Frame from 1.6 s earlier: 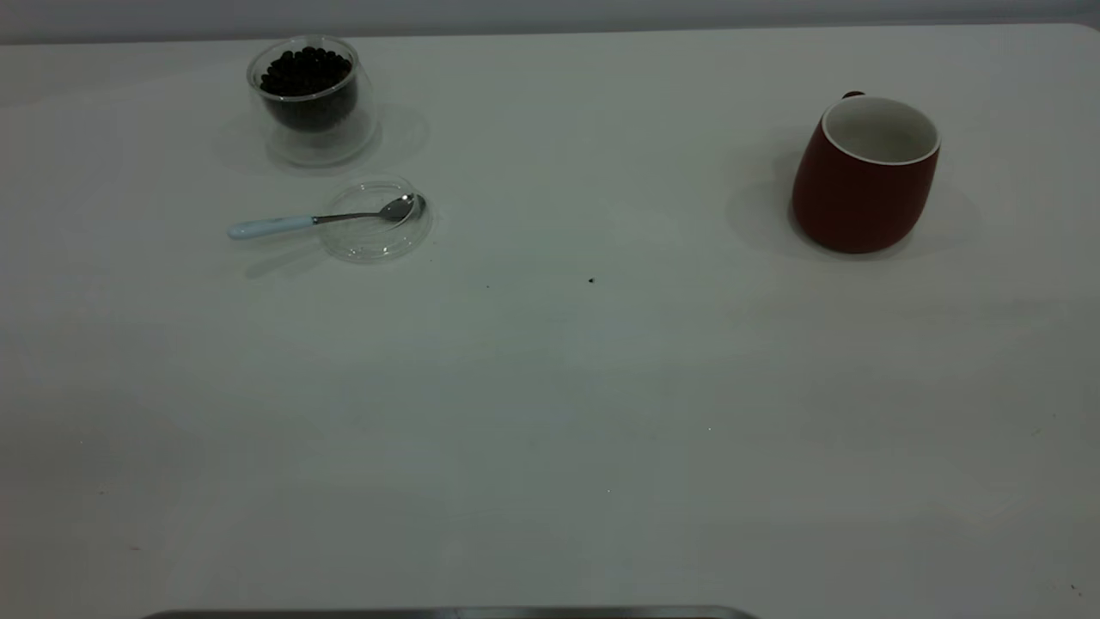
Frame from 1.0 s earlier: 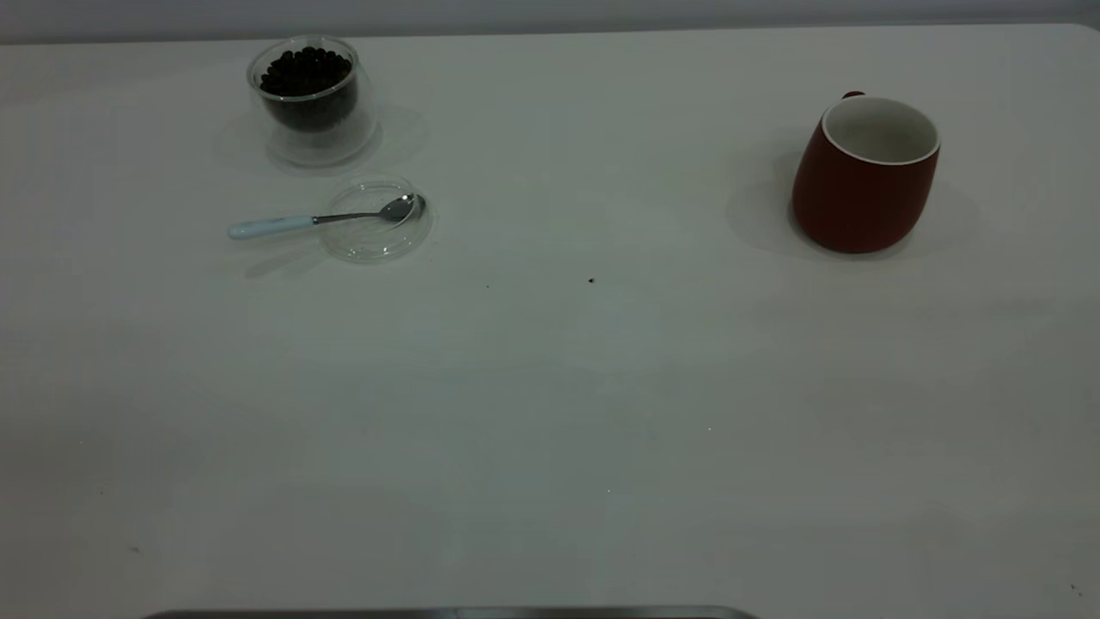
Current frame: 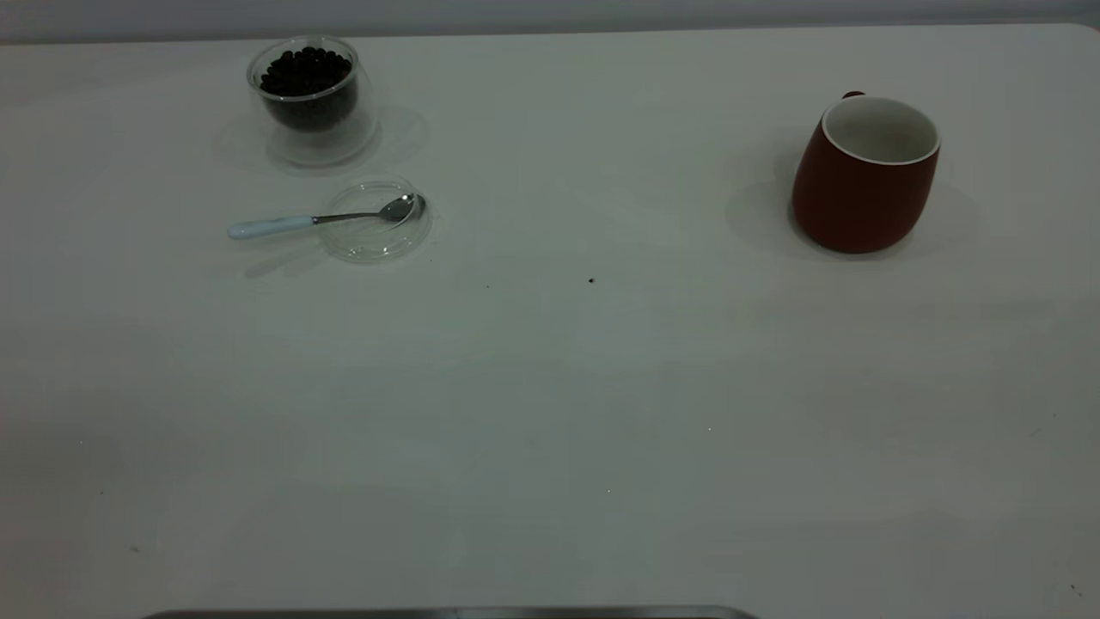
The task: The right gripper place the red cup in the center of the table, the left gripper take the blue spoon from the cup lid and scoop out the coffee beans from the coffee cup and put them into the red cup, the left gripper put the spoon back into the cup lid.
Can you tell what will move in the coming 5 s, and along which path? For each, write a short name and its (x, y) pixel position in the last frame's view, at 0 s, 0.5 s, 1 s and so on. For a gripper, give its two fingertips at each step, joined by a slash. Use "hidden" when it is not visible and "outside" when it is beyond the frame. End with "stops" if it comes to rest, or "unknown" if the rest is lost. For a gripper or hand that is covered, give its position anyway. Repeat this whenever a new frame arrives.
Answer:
red cup: (864, 172) (864, 172) (864, 172) (864, 172) (864, 172) (864, 172) (864, 172) (864, 172) (855, 169) (786, 167) (711, 166)
robot's right gripper: outside outside outside outside outside (1093, 139)/outside (1039, 180)/(1090, 128) (1015, 202)/(1057, 153) (936, 201)/(968, 148) (857, 197)/(887, 143) (746, 188)/(782, 137)

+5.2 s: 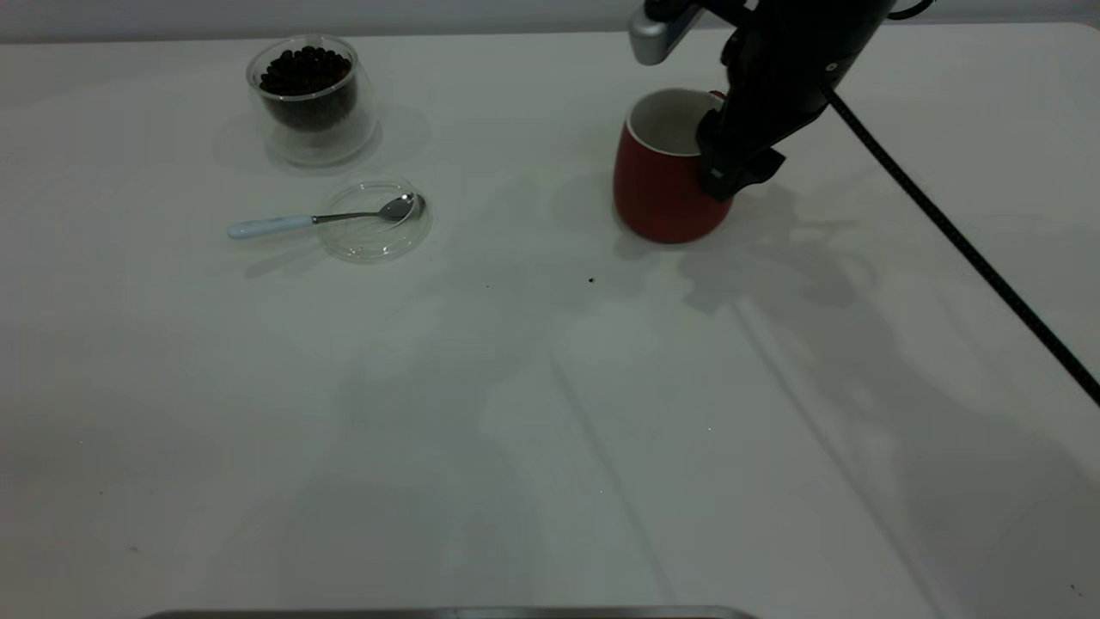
red cup: (676, 165) (652, 167) (628, 168) (619, 168) stops
robot's right gripper: (719, 190)/(758, 140) (655, 197)/(694, 146) (724, 65)/(779, 25) outside outside outside outside outside stops

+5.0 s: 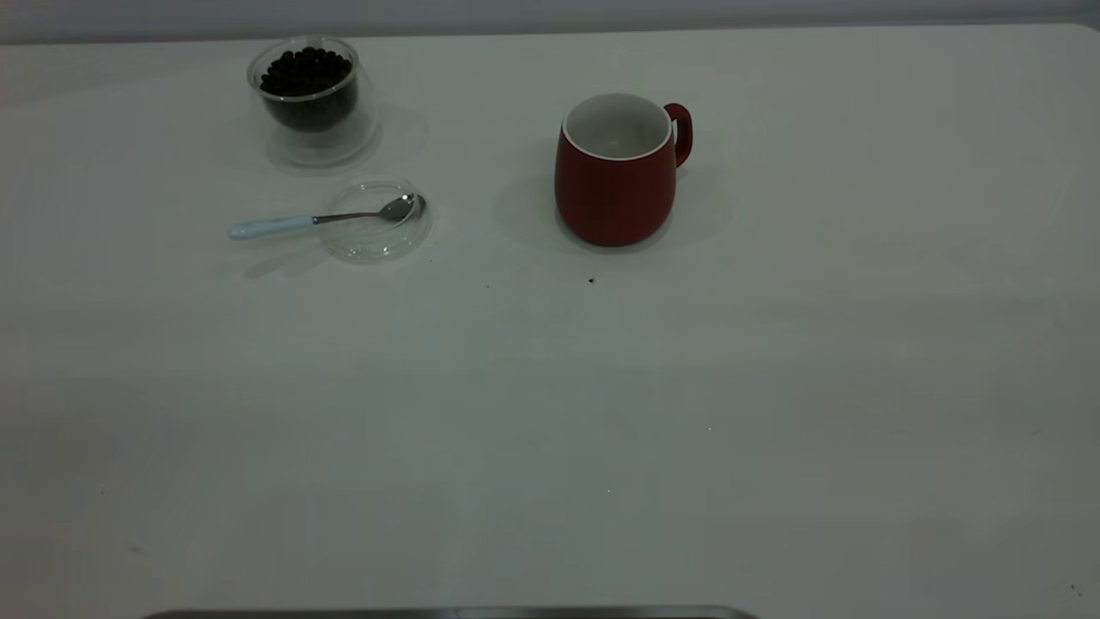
blue-handled spoon: (327, 218) (327, 218) (327, 218) (327, 218) (327, 218) (327, 218) (327, 218) (327, 210) (325, 210) (305, 208) (272, 124)
robot's left gripper: outside outside outside (43, 51)/outside (106, 229)/(132, 175) (211, 248)/(222, 195) (274, 240)/(286, 188) (281, 225)/(287, 197) (282, 223)/(284, 213) (254, 227)/(256, 216) (247, 200)/(247, 188)

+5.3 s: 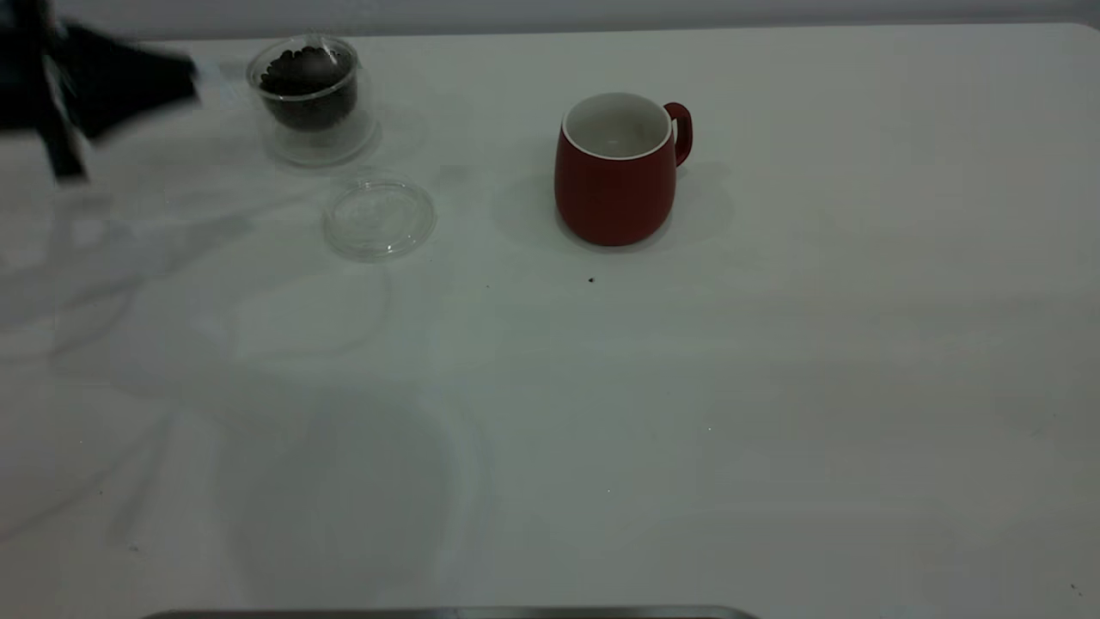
blue-handled spoon: (251, 71) (173, 18) (187, 29) (235, 47) (250, 67) (253, 80) (237, 76) (225, 70) (231, 58) (230, 44) (211, 34)
spoonful of coffee beans: (306, 76) (306, 76) (306, 76) (306, 76) (307, 76) (313, 77) (307, 75) (303, 72) (307, 60) (310, 45) (295, 31)
robot's left gripper: (170, 65)/(168, 51) (99, 17)/(101, 8) (128, 25)/(133, 20) (186, 38)/(193, 35) (214, 65)/(220, 57) (215, 80)/(220, 69) (206, 80)/(210, 68) (180, 70)/(183, 57) (183, 54)/(185, 41) (180, 47)/(182, 33) (136, 38)/(136, 23)

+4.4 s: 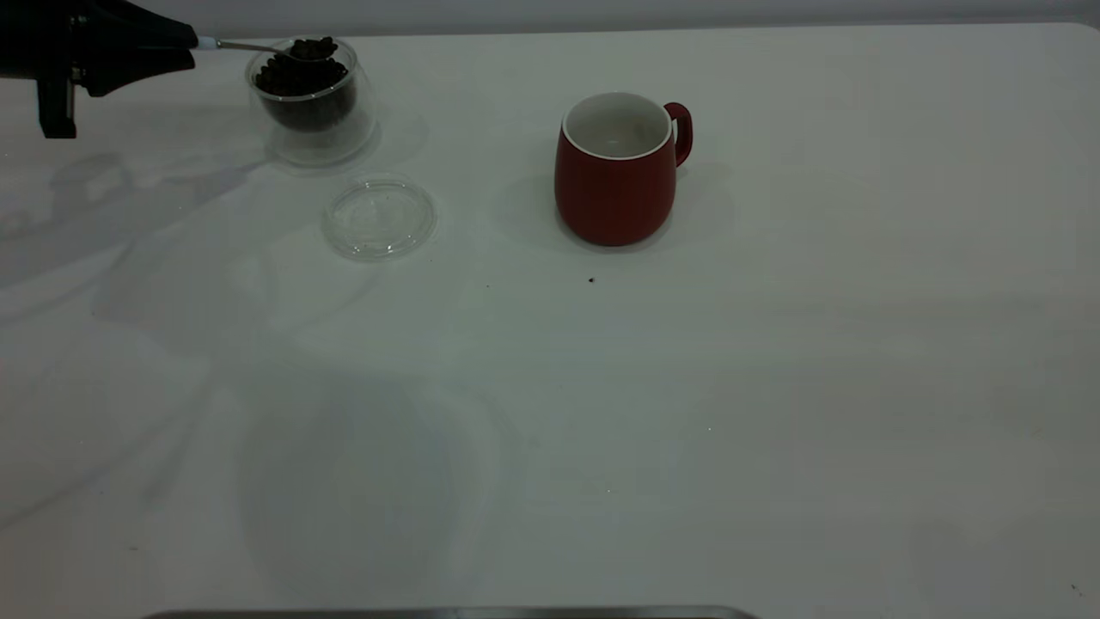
blue-handled spoon: (234, 46) (215, 36) (200, 25) (226, 17) (318, 23) (399, 31) (479, 40) (514, 67) (521, 90) (479, 86) (410, 72)
spoonful of coffee beans: (313, 48) (298, 34) (287, 20) (313, 12) (406, 22) (485, 34) (565, 46) (596, 74) (602, 101) hidden hidden
robot's left gripper: (184, 47)/(185, 34) (136, 38)/(136, 24) (141, 29)/(139, 14) (159, 24)/(157, 8) (264, 30)/(264, 14) (351, 28)/(351, 12) (434, 44)/(437, 28) (472, 61)/(476, 47) (472, 97)/(476, 87) (472, 93)/(477, 88) (443, 57)/(445, 45)

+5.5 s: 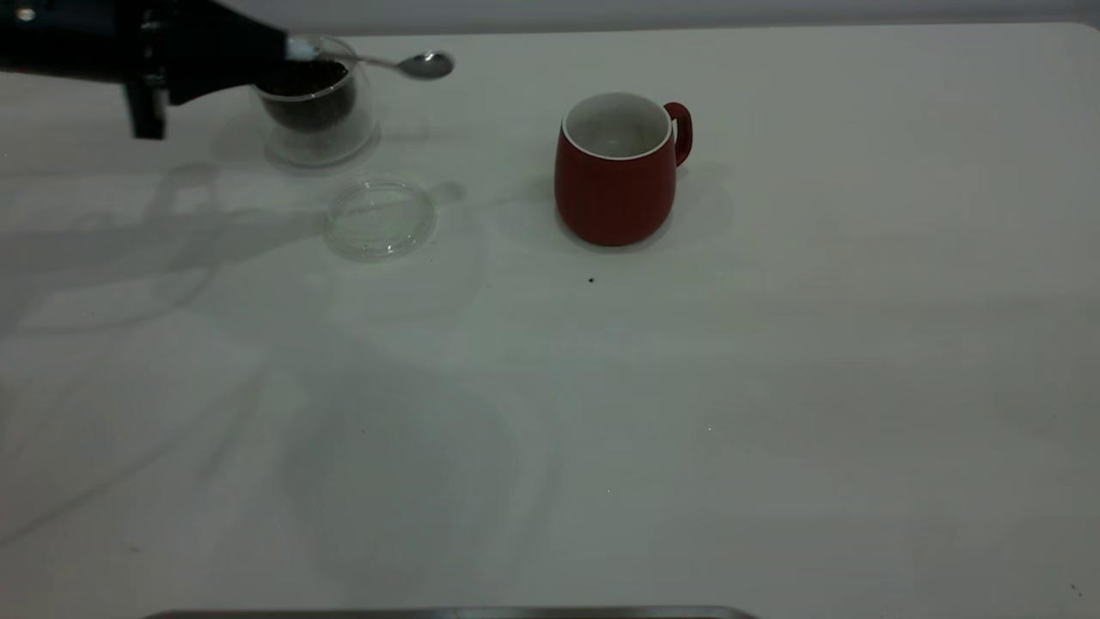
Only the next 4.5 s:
blue-handled spoon: (344, 58) (297, 140) (300, 186) (315, 196) (329, 206) stops
robot's left gripper: (272, 67)/(273, 54) (228, 154)/(233, 144) (252, 187)/(257, 177) (265, 197)/(269, 185) (256, 215)/(275, 169) (196, 174)/(226, 150) outside outside outside outside

